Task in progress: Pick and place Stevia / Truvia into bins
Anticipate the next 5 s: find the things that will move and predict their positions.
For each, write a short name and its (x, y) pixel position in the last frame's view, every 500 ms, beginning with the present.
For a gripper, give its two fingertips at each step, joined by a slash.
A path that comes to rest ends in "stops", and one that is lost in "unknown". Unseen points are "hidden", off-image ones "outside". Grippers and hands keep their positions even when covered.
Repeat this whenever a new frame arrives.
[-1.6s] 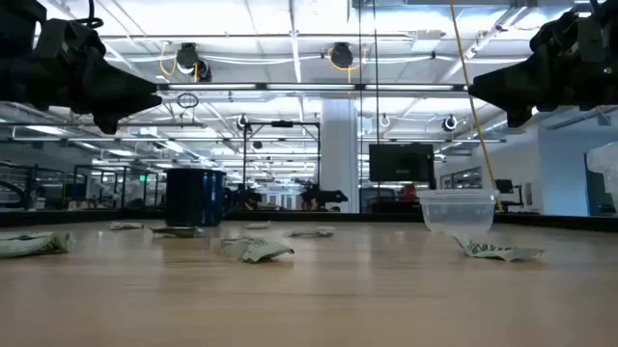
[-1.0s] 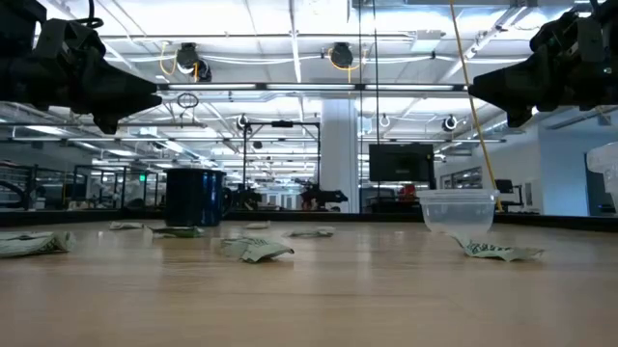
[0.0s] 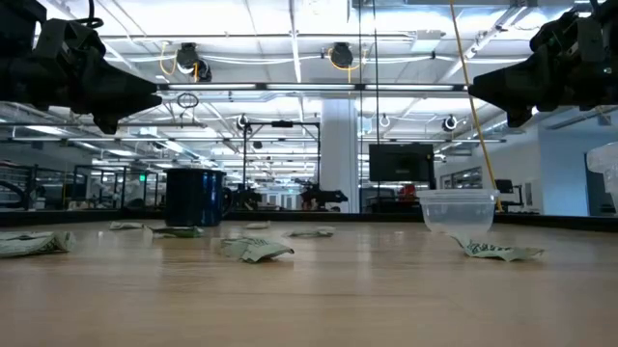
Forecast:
robot's left gripper: (161, 100)/(156, 89) (161, 100)/(156, 89) (161, 100)/(156, 89) (161, 100)/(156, 89) (161, 100)/(156, 89) (161, 100)/(156, 89) (161, 101)/(156, 92) (163, 71)/(159, 61) (160, 23)/(162, 12) (197, 36)/(204, 31) (224, 71)/(227, 66)

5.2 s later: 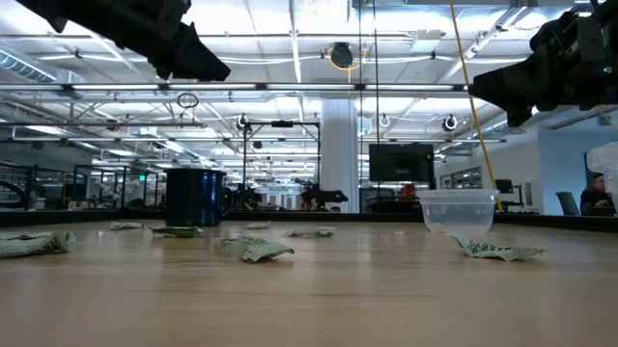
green sweetener packet: (127, 226) (127, 226) (127, 226) (127, 226) (126, 226) (126, 222) (164, 197) (228, 160) (303, 146) (393, 165) (448, 187)
robot's left gripper: (227, 77)/(230, 73) (227, 79)/(231, 75) (219, 97)/(224, 91) (178, 143)/(178, 138) (111, 218)/(119, 218) (110, 220)/(117, 221) (104, 232)/(104, 232) (181, 170)/(181, 170) (327, 149)/(327, 149) (438, 161)/(438, 161) (431, 179)/(435, 181)
robot's right gripper: (478, 93)/(474, 100) (468, 39)/(463, 46) (386, 48)/(385, 55) (363, 96)/(365, 99) (339, 124)/(342, 126) (338, 125)/(342, 126) (337, 124)/(341, 126) (342, 106)/(344, 108) (418, 88)/(420, 92) (447, 83)/(452, 83) (443, 74)/(448, 74)

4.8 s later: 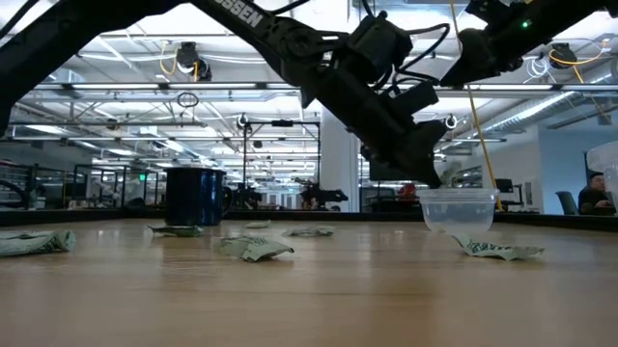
green sweetener packet: (447, 176) (450, 204) (452, 226) (452, 226) (452, 226) hidden (452, 226) stops
green sweetener packet: (497, 250) (497, 250) (497, 250) (497, 250) (492, 248) (485, 245) hidden hidden hidden hidden hidden
robot's left gripper: (434, 179)/(435, 180) (404, 143)/(412, 146) (272, 27)/(273, 21) outside outside outside outside (209, 6)/outside (211, 6)/outside (183, 25)/(183, 21) (155, 52)/(155, 49)
robot's right gripper: (445, 77)/(450, 77) (436, 66)/(441, 66) (423, 42)/(415, 50) (480, 125)/(457, 133) (466, 229)/(445, 227) (481, 178)/(478, 179) outside outside outside (452, 60)/(441, 65) (381, 148)/(378, 150)

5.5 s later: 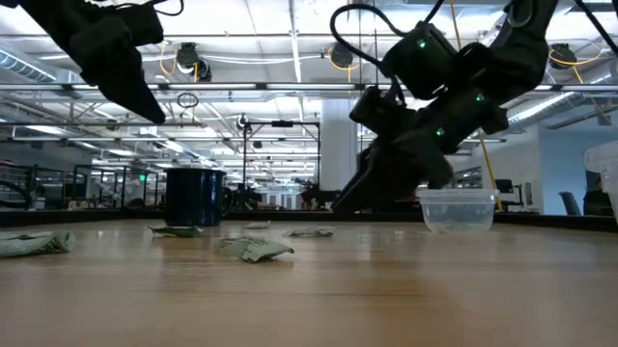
green sweetener packet: (310, 232) (312, 231) (331, 195) (411, 122) (460, 172) (461, 194) (458, 219) (456, 225) stops
robot's left gripper: (165, 122)/(165, 119) (175, 112)/(174, 109) (175, 113)/(174, 109) (175, 113)/(175, 108) (177, 111)/(177, 108) (188, 100)/(188, 96) (192, 95)/(193, 92) (200, 91)/(202, 85) (237, 127)/(227, 121) (258, 227)/(239, 233) (262, 237)/(245, 243)
robot's right gripper: (344, 205)/(341, 204) (337, 231)/(335, 225) (343, 202)/(343, 202) (428, 116)/(428, 116) (472, 163)/(472, 163) (468, 185)/(468, 185) (461, 194)/(460, 193) (446, 188)/(442, 185) (378, 115)/(378, 115) (370, 91)/(371, 95) (368, 84)/(368, 87)

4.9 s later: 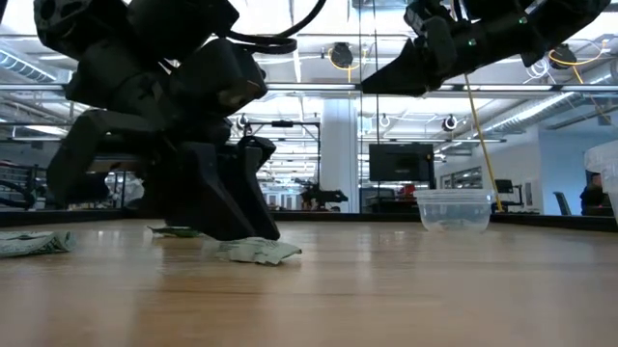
green sweetener packet: (255, 251) (257, 247) (259, 244) (276, 213) (313, 139) (321, 124) (326, 121) (329, 125) (331, 131) (378, 116) (524, 55)
robot's left gripper: (264, 244)/(245, 253) (254, 184)/(243, 180) (250, 257)/(229, 260) (287, 174)/(287, 174) (315, 128)/(315, 129) (318, 121)/(319, 121) (324, 114)/(324, 115) (324, 115)/(324, 116) (324, 113)/(325, 114) (309, 116)/(314, 125) (289, 87)/(295, 95)
robot's right gripper: (368, 84)/(368, 86) (368, 84)/(368, 87) (369, 86)/(369, 89) (378, 91)/(376, 95) (360, 114)/(361, 117) (353, 113)/(354, 119) (345, 110)/(347, 117) (340, 114)/(340, 117) (341, 120)/(341, 121) (383, 135)/(383, 135) (547, 63)/(547, 63)

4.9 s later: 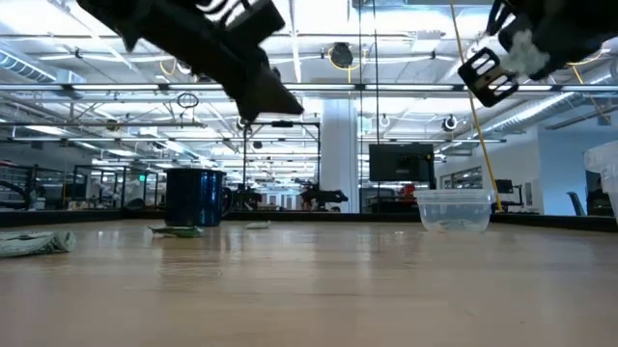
pale sweetener packet: (258, 226) (258, 226) (258, 226) (258, 226) (258, 226) (258, 226) (258, 226) (260, 224) (288, 197) (317, 150) (327, 125)
robot's left gripper: (295, 101)/(301, 110) (252, 31)/(263, 34) (244, 31)/(255, 34) (244, 32)/(255, 35) (261, 83)/(267, 83) (257, 188)/(259, 192) (256, 215)/(260, 221) (259, 221)/(262, 226) (284, 212)/(284, 212) (317, 124)/(317, 124) (321, 112)/(321, 112)
robot's right gripper: (527, 48)/(527, 48) outside outside outside (562, 32)/(535, 54) (422, 102)/(421, 99) (409, 139)/(410, 134) (396, 132)/(398, 128) (392, 135)/(393, 131) (365, 130)/(360, 125) (355, 125)/(350, 119)

